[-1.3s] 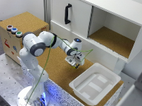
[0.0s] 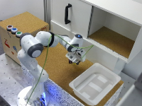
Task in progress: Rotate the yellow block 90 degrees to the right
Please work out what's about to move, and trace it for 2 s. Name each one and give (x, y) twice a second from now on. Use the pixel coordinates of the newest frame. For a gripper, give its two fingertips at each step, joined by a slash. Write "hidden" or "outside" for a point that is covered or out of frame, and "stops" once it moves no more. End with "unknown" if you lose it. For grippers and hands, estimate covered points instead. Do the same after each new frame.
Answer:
gripper: (78, 60)/(75, 59) (77, 60)/(76, 57) (77, 61)/(77, 58) (75, 62)/(76, 60) (75, 64)/(77, 62)

